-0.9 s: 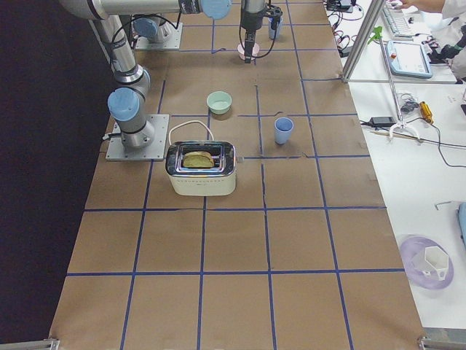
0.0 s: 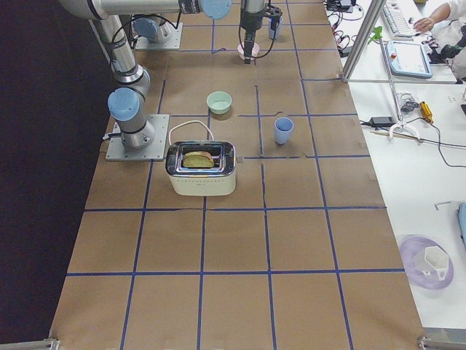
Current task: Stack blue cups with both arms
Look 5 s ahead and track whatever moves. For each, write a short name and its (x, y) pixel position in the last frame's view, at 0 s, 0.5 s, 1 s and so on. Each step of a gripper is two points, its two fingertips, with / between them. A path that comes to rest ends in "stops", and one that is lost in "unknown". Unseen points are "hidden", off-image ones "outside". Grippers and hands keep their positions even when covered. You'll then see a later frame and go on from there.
blue cup: (283, 131) (283, 131) (283, 131) (283, 131) (283, 131) (283, 131) (283, 131) (283, 131) (284, 130) (287, 121) (288, 96)
blue cup: (275, 28) (275, 28) (275, 28) (275, 28) (275, 28) (276, 28) (278, 28) (282, 36) (285, 51) hidden (286, 71)
robot's left gripper: outside outside (269, 2)/(269, 11) (274, 10)/(275, 19) (273, 17)/(274, 26) (273, 23)/(273, 30) (274, 26)/(274, 27) (282, 32)/(282, 32) (285, 58)/(285, 58) (282, 69)/(282, 69) (282, 66)/(281, 69)
robot's right gripper: (250, 49)/(247, 63) (250, 49)/(247, 63) (251, 51)/(249, 65) (270, 76)/(269, 92) (287, 104)/(289, 120) (285, 120)/(287, 136) (280, 128)/(281, 144) (279, 129)/(280, 144) (281, 133)/(281, 139) (291, 126)/(291, 126) (290, 97)/(290, 98)

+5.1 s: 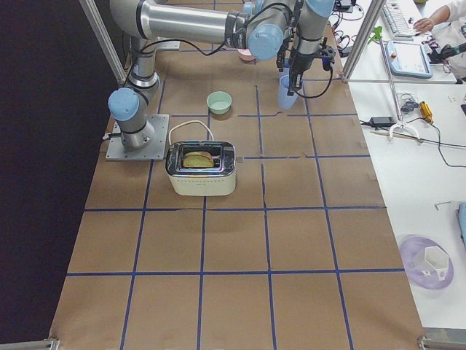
blue cup: (288, 93) (291, 86) (294, 80) (295, 67) (290, 52) (287, 50) (287, 52) (287, 57) (287, 62) stops
robot's left gripper: (282, 66)/(281, 70) (284, 53)/(281, 65) (279, 18)/(277, 28) outside/(264, 2) outside outside outside outside outside outside outside
robot's right gripper: (290, 94)/(290, 95) (288, 85)/(288, 86) (293, 83)/(293, 83) (295, 67)/(294, 68) (288, 51)/(287, 52) (284, 48)/(284, 49) (284, 52)/(284, 53) (285, 55)/(285, 55) (288, 54)/(286, 58) (294, 43)/(290, 56) (278, 46)/(276, 60)

